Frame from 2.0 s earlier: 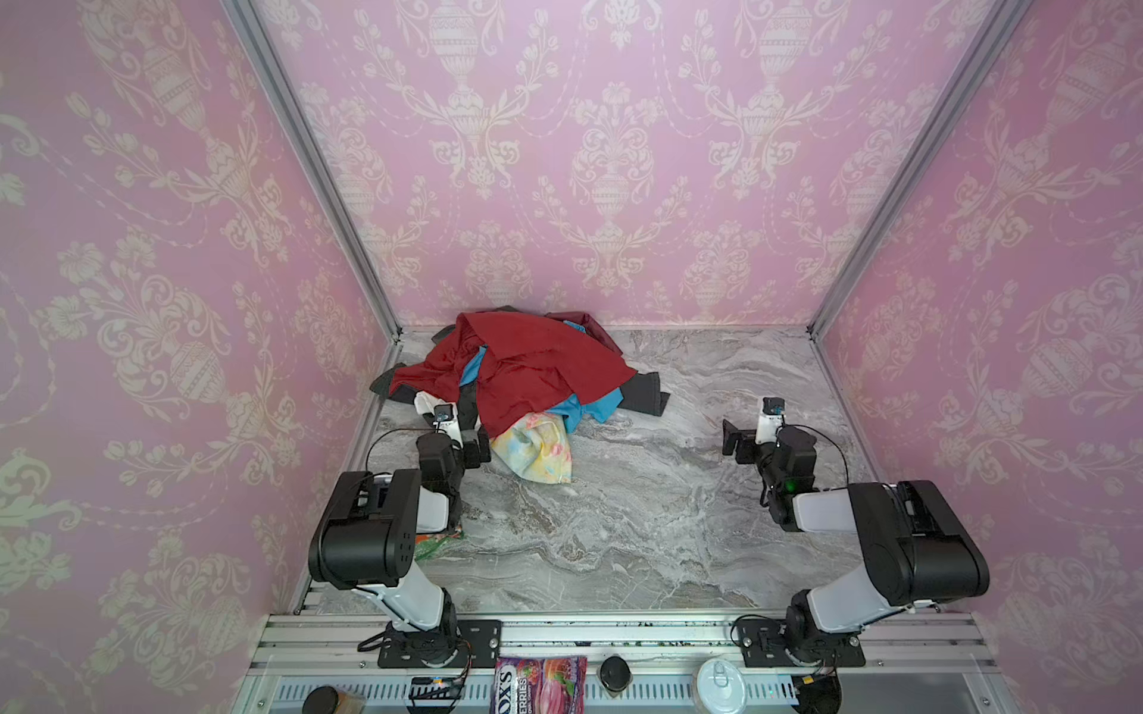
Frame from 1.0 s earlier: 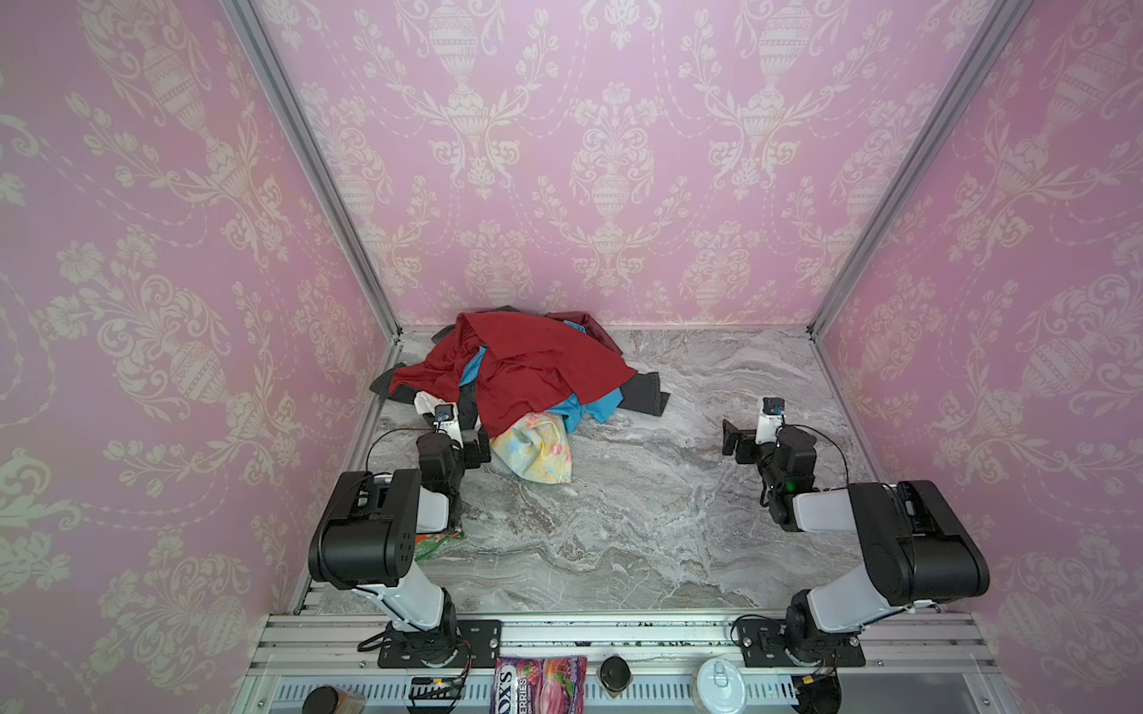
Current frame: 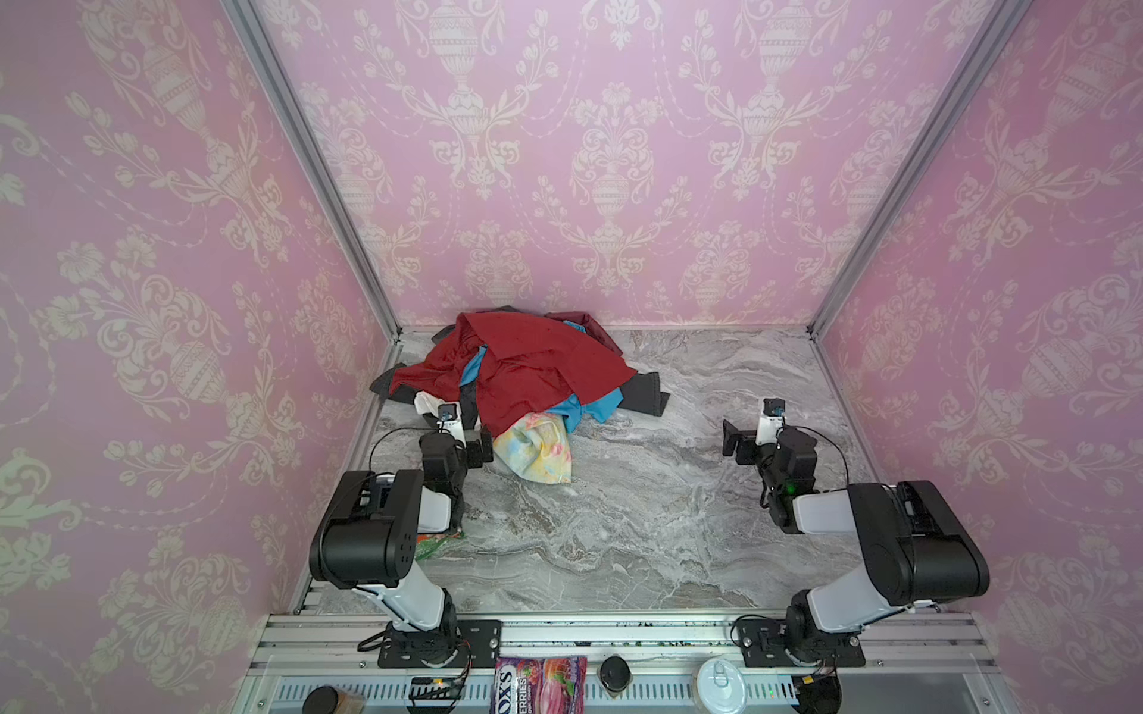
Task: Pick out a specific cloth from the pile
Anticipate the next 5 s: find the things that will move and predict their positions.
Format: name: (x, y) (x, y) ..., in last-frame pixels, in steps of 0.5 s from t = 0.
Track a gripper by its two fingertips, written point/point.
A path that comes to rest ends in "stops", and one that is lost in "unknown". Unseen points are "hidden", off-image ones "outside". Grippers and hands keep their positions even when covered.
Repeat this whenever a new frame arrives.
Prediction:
red cloth: (523, 366) (523, 366) (523, 366) (523, 366) (523, 366) (523, 366) (523, 366) (523, 366) (519, 364) (509, 358) (500, 353)
robot's left gripper: (443, 430)/(485, 427) (444, 427)/(488, 426) (431, 415)/(476, 410) (450, 375)/(494, 365) (458, 413)/(500, 403) (445, 422)/(486, 409) stops
robot's right gripper: (725, 422)/(768, 421) (728, 422)/(771, 422) (746, 408)/(792, 414) (722, 384)/(758, 394) (637, 397)/(667, 400) (588, 403)/(611, 404) (572, 412)/(594, 411) (559, 415)/(576, 415) (565, 404)/(566, 404) (561, 370)/(562, 370) (549, 335)/(550, 334)

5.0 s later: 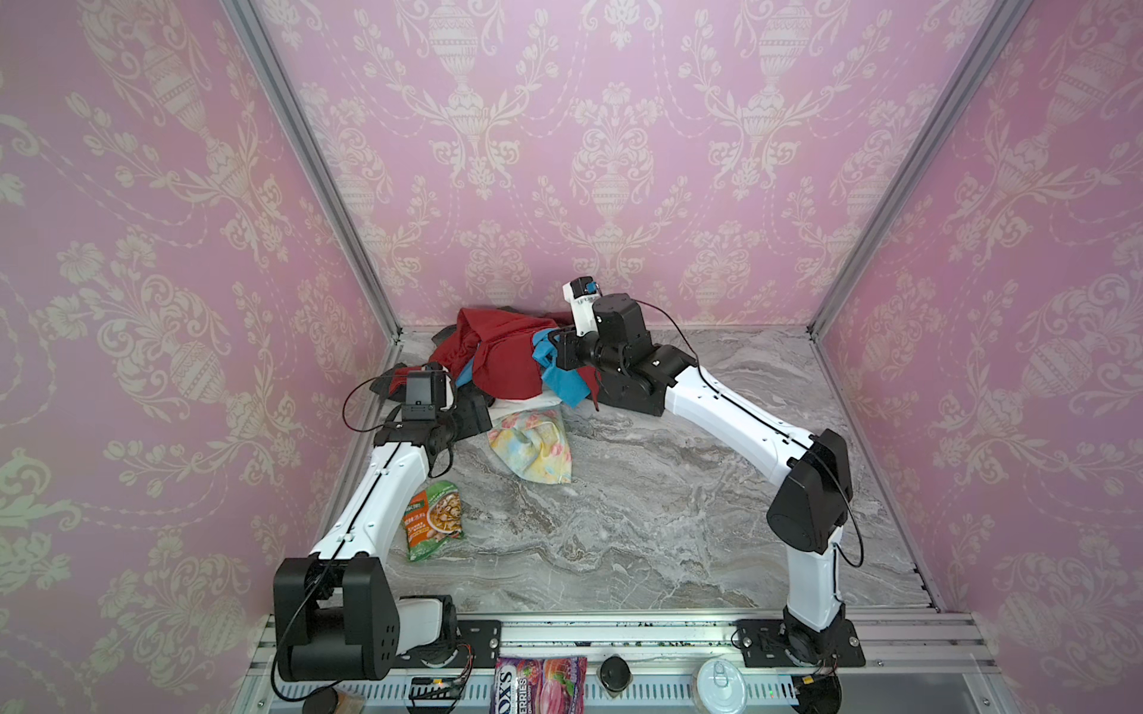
blue cloth: (546, 364) (548, 353) (553, 351) (559, 352) (579, 357) (598, 353) (674, 346) (760, 347) (801, 352) (788, 347) (772, 400)
robot's left gripper: (445, 424)/(487, 411) (445, 423)/(487, 410) (447, 423)/(489, 411) (486, 405)/(532, 406) (485, 398)/(532, 401) (499, 383)/(546, 388) (526, 357)/(572, 370) (580, 348)/(624, 372) (613, 347)/(654, 376) (624, 352)/(663, 379) (624, 367)/(664, 389)
robot's right gripper: (549, 335)/(550, 334) (541, 295)/(542, 294) (542, 286)/(543, 286) (551, 288)/(551, 288) (580, 260)/(580, 259) (610, 269)/(611, 269) (696, 250)/(697, 250) (820, 249)/(821, 249) (859, 268)/(860, 268) (842, 276)/(843, 276) (798, 372)/(799, 373)

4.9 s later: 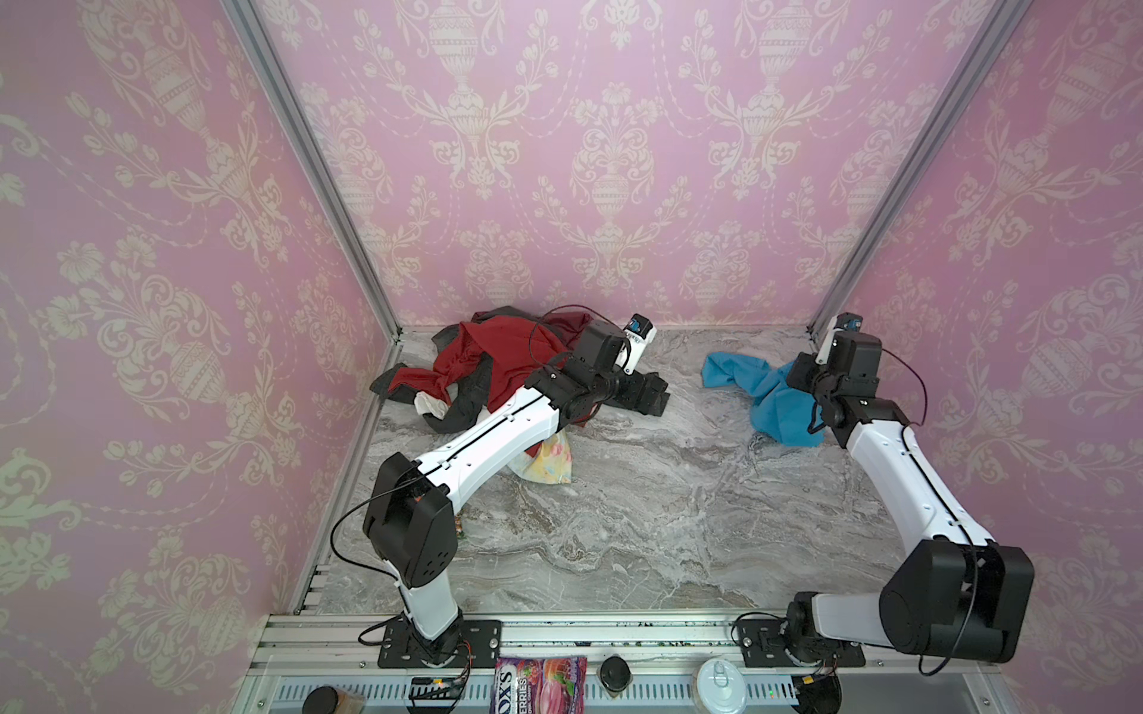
blue cloth: (772, 398) (772, 409) (768, 405) (775, 402) (786, 396) (795, 400) stops
robot's left gripper: (625, 363)/(664, 386) (621, 378)/(660, 399) (620, 378)/(660, 398) (620, 377)/(660, 398) (616, 375)/(656, 395) (604, 369)/(645, 388) (562, 368)/(606, 380) (479, 368)/(527, 368) (428, 412)/(475, 402) (423, 427)/(469, 418) (432, 433)/(476, 427)
robot's right gripper: (807, 360)/(808, 360) (780, 380)/(780, 380) (767, 383)/(769, 384) (767, 383)/(776, 388) (780, 376)/(791, 384) (779, 366)/(804, 384) (789, 332)/(822, 353) (745, 348)/(789, 356) (746, 384)/(795, 387) (736, 419)/(783, 420) (728, 428)/(773, 428)

